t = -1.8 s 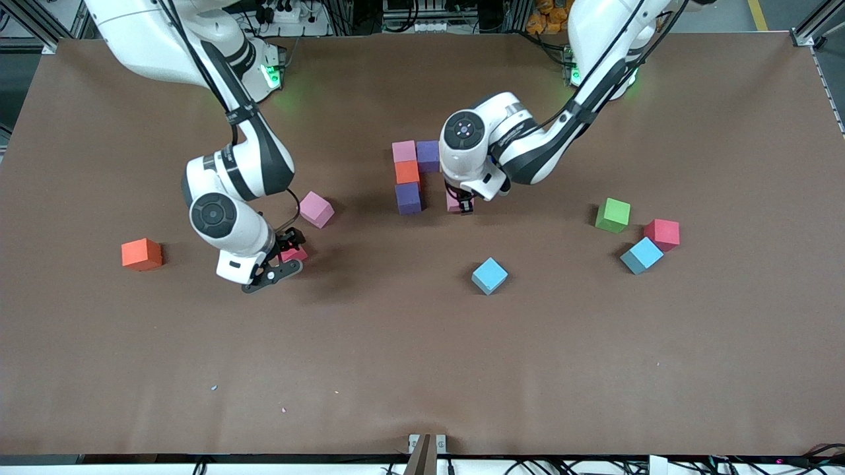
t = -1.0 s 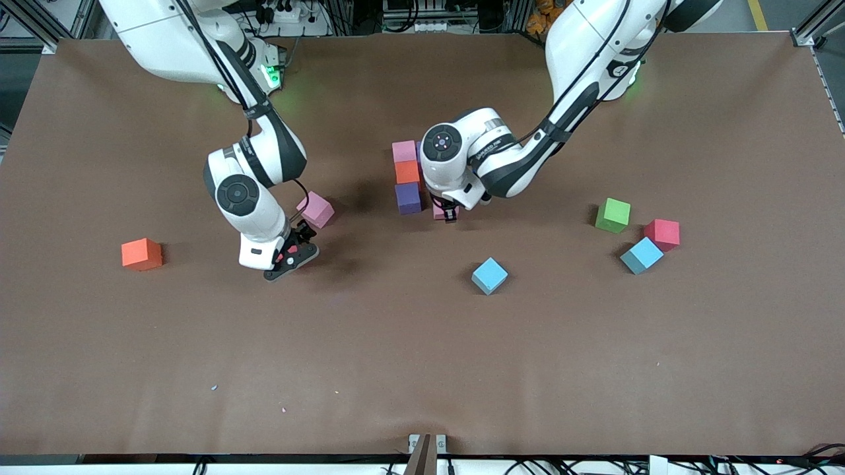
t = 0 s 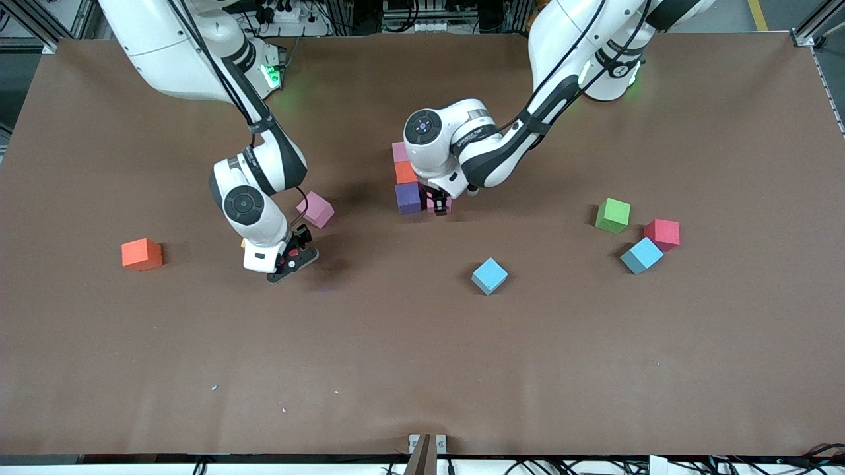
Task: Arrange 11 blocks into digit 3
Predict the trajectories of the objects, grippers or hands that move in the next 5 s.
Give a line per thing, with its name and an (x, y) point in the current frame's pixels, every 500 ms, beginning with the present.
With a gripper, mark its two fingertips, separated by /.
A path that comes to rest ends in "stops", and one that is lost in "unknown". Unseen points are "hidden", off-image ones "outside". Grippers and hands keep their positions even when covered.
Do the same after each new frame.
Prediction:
red block: (293, 249) (303, 247) (314, 244) (316, 244) (320, 243) (314, 244) (317, 242) (317, 241) (317, 242) (328, 243) (348, 244)
robot's left gripper: (442, 209)/(439, 189) (441, 209)/(438, 189) (437, 208)/(435, 188) (437, 208)/(434, 188) (437, 208)/(434, 189) (436, 207)/(433, 187) (436, 207)/(433, 187) (436, 207)/(433, 187) (429, 206)/(426, 176) (422, 196)/(422, 166) (442, 198)/(443, 167)
robot's right gripper: (278, 262)/(301, 248) (288, 260)/(307, 249) (301, 258)/(321, 248) (304, 258)/(324, 248) (309, 255)/(330, 246) (303, 253)/(324, 245) (304, 252)/(325, 243) (306, 250)/(328, 242) (306, 252)/(327, 243) (312, 249)/(334, 242) (337, 250)/(359, 244)

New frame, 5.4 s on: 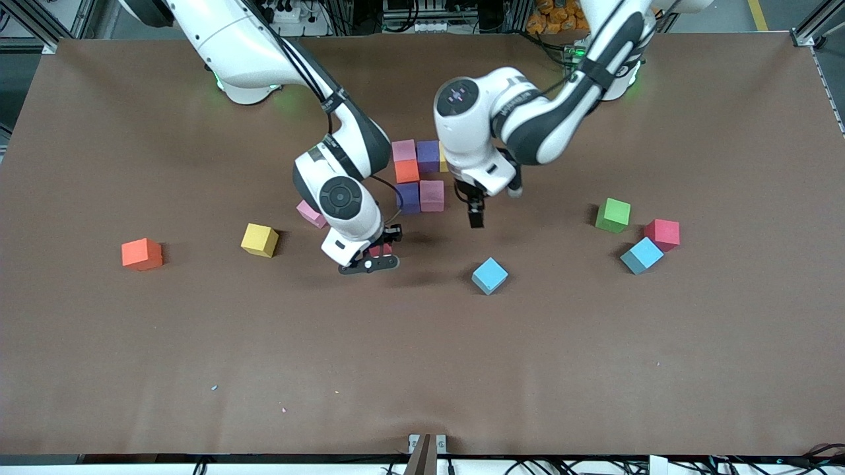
red block: (379, 244) (402, 239) (411, 235) (413, 234) (415, 234) (415, 233) (415, 230) (414, 227) (413, 225) stops
light blue block: (490, 276) (490, 276) (490, 276) (490, 276) (490, 276) (490, 276) (490, 276) (492, 276) (498, 280) (503, 285) (512, 289)
robot's left gripper: (480, 225)/(478, 192) (523, 256)/(531, 221) (547, 283)/(568, 251) (517, 288)/(540, 259) (489, 284)/(513, 257) (481, 285)/(505, 259) (482, 284)/(505, 260) (488, 283)/(504, 265) (494, 286)/(505, 271) (501, 295)/(511, 278) (516, 299)/(522, 279)
robot's right gripper: (366, 246)/(388, 243) (386, 239)/(408, 235) (395, 237)/(416, 233) (399, 235)/(420, 232) (399, 236)/(421, 233) (401, 238)/(422, 235) (400, 233)/(421, 229) (400, 228)/(420, 225) (400, 227)/(421, 224) (394, 227)/(427, 222) (365, 232)/(401, 228)

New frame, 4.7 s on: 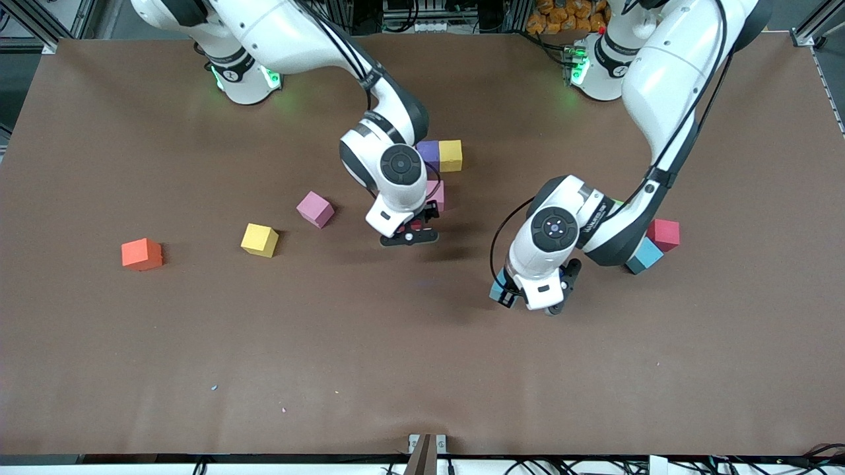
light blue block: (506, 288) (513, 288) (510, 285) (499, 278) (485, 267) (474, 247) (470, 237) (466, 225) (462, 213) (460, 205) (459, 200)
yellow block: (260, 240) (260, 240) (260, 240) (260, 240) (260, 240) (260, 240) (263, 240) (292, 244) (324, 248) (360, 255) (386, 259)
robot's left gripper: (505, 298)/(514, 280) (517, 299)/(522, 278) (514, 295)/(514, 274) (508, 289)/(505, 268) (494, 276)/(488, 256) (481, 252)/(475, 234) (477, 243)/(472, 225) (475, 232)/(470, 214) (467, 220)/(464, 203) (465, 212)/(463, 194) (464, 206)/(462, 189)
robot's right gripper: (389, 224)/(424, 220) (335, 243)/(372, 239) (277, 246)/(314, 246) (241, 247)/(277, 247) (224, 246)/(259, 248) (235, 240)/(267, 245) (247, 241)/(272, 246) (255, 247)/(276, 250) (309, 253)/(330, 251) (356, 255)/(377, 252) (377, 261)/(397, 261)

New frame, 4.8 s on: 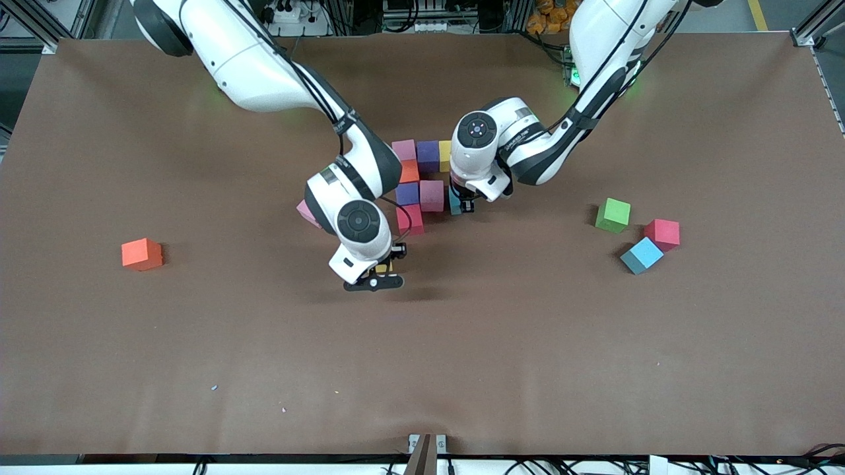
yellow block: (382, 260) (394, 257) (405, 254) (413, 251) stops
robot's left gripper: (464, 207)/(462, 190) (463, 206)/(461, 189) (461, 207)/(460, 189) (460, 207)/(458, 190) (459, 207)/(458, 190) (459, 207)/(457, 189) (458, 217)/(454, 186) (457, 222)/(454, 190) (484, 239)/(483, 205) (518, 262)/(521, 227) (570, 272)/(579, 236)
robot's right gripper: (368, 260)/(388, 258) (386, 259)/(406, 260) (398, 255)/(418, 255) (404, 250)/(424, 250) (403, 249)/(423, 249) (403, 249)/(423, 249) (403, 249)/(423, 248) (403, 248)/(423, 248) (397, 247)/(431, 247) (400, 246)/(436, 245) (369, 259)/(407, 255)

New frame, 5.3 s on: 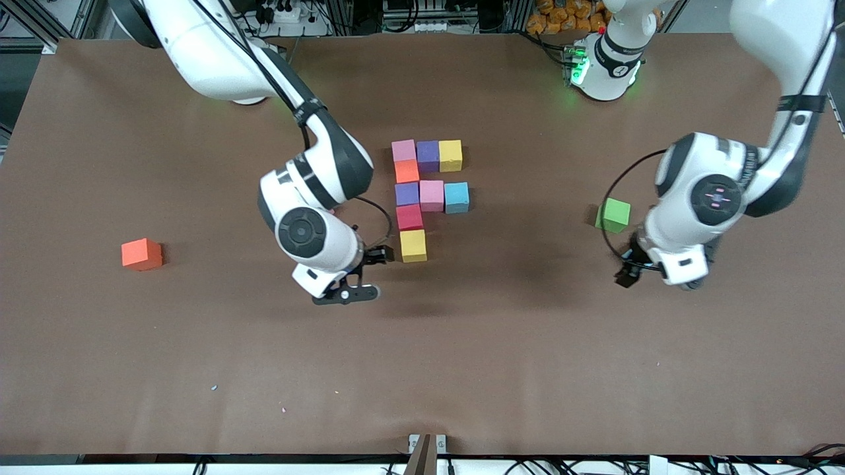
robot's left gripper: (621, 277)/(636, 243) (681, 271)/(708, 245) (707, 264)/(740, 248) (668, 271)/(704, 264) (642, 287)/(674, 274) (637, 286)/(667, 272) (637, 280)/(668, 267) (640, 276)/(671, 263) (641, 271)/(672, 258) (641, 265)/(673, 252) (638, 263)/(670, 251)
robot's right gripper: (344, 264)/(382, 260) (265, 259)/(305, 254) (198, 241)/(240, 236) (143, 203)/(188, 200) (77, 182)/(129, 177) (19, 168)/(77, 164) (7, 175)/(61, 179) (17, 176)/(70, 181) (19, 177)/(72, 183) (13, 176)/(67, 182) (24, 183)/(77, 189)

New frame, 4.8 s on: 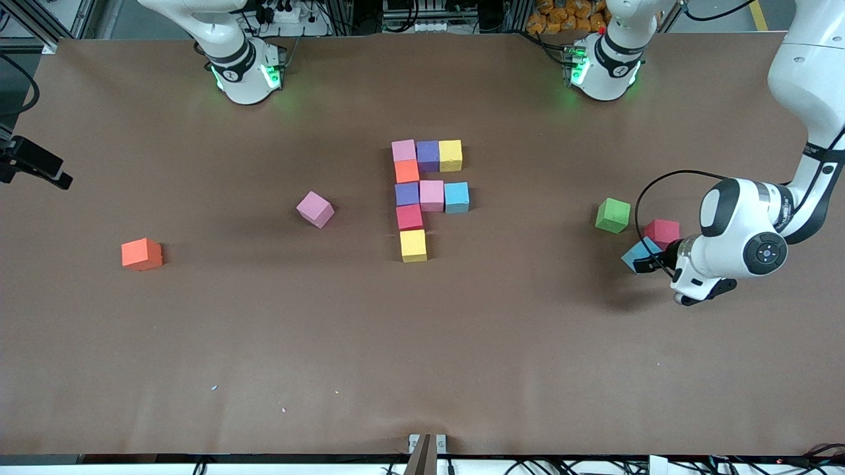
light blue block: (642, 256) (642, 256) (641, 256) (637, 259) (633, 263) (618, 268) hidden (500, 261) (470, 265) (449, 253) (442, 245)
robot's left gripper: (639, 264)/(671, 251) (636, 264)/(667, 251) (628, 264)/(659, 251) (625, 264)/(655, 251) (627, 261)/(645, 254) (612, 268)/(630, 262) (546, 268)/(567, 270) (499, 254)/(516, 266) (475, 253)/(484, 271) (453, 241)/(458, 260) (453, 233)/(456, 252)

